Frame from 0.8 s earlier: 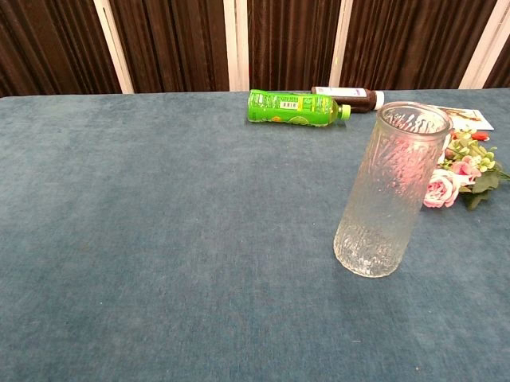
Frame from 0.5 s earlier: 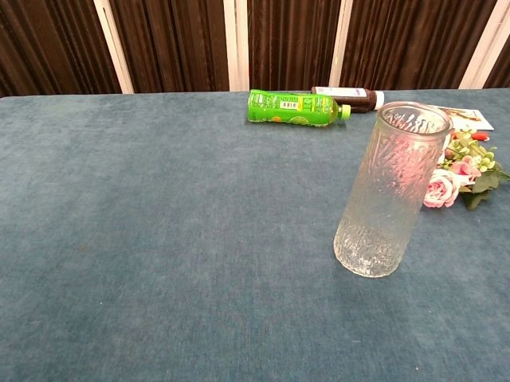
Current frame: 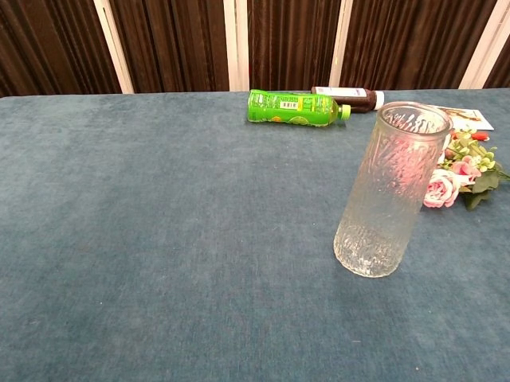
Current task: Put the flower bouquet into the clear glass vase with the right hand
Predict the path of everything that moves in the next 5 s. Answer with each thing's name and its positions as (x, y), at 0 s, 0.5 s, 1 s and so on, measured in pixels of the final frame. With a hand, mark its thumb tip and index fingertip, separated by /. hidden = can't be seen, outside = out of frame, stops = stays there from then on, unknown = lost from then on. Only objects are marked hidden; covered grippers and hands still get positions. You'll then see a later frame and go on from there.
pink flower bouquet: (456, 167) (456, 167) (456, 167) (456, 167) (455, 167) (453, 167) (455, 144) (461, 38) hidden hidden hidden
right robot hand: outside outside outside (491, 185)/(457, 121) (458, 192)/(433, 135) (452, 191)/(427, 145) (448, 151)/(431, 116) (465, 44)/(450, 13) outside outside outside

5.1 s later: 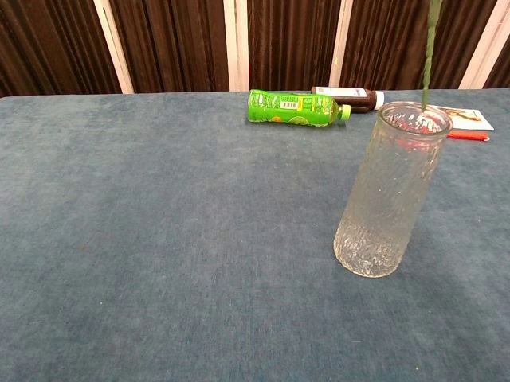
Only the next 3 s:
pink flower bouquet: hidden hidden (445, 16) (435, 70) (435, 73) (436, 75) (438, 76)

